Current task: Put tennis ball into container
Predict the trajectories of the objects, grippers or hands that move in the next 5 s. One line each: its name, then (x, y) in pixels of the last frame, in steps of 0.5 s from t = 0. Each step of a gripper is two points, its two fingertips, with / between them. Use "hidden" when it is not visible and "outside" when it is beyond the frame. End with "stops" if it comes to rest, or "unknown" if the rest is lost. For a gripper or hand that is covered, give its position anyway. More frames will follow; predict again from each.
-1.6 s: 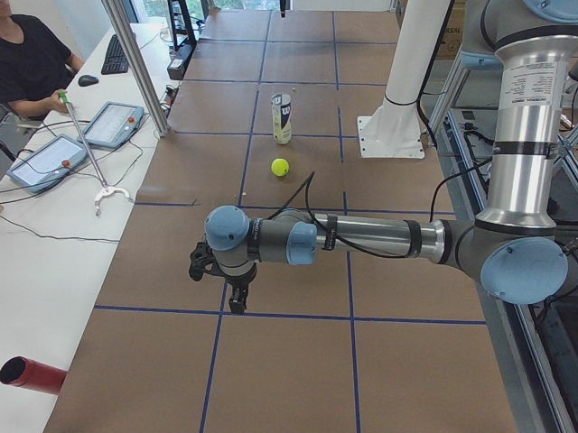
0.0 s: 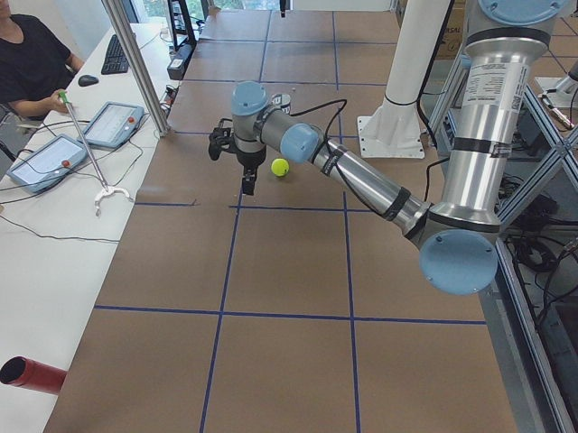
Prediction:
yellow tennis ball: (280, 167) (280, 167) (280, 167) (280, 167) (280, 167) (280, 167) (280, 167) (279, 166) (278, 148) (276, 121) (277, 101)
robot's left gripper: (250, 194)/(255, 169) (266, 155)/(268, 134) (268, 155)/(272, 137) (275, 164)/(278, 147) (277, 173)/(280, 156) (277, 176)/(280, 159) (279, 175)/(282, 158) (279, 175)/(281, 160) (277, 161)/(278, 150) (274, 131)/(276, 120) (279, 100)/(279, 89)

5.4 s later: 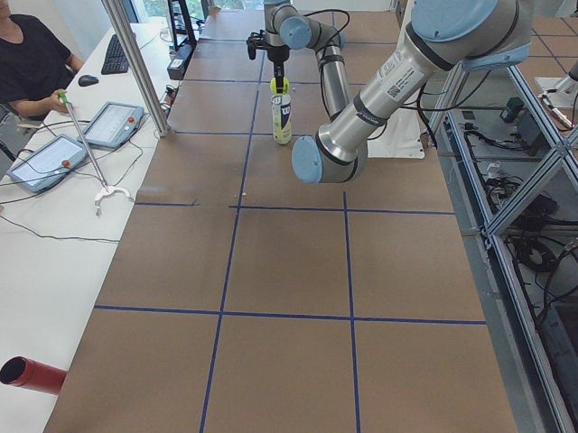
yellow tennis ball: (279, 86) (279, 89) (280, 95) (281, 103) stops
robot's left gripper: (280, 93)/(279, 83) (278, 96)/(278, 85) (280, 98)/(280, 87) (280, 97)/(281, 81) (271, 96)/(274, 79) (241, 123)/(247, 105) (204, 223)/(216, 199) (218, 328)/(231, 295) (233, 343)/(242, 309) (233, 342)/(240, 307) (234, 339)/(240, 304)

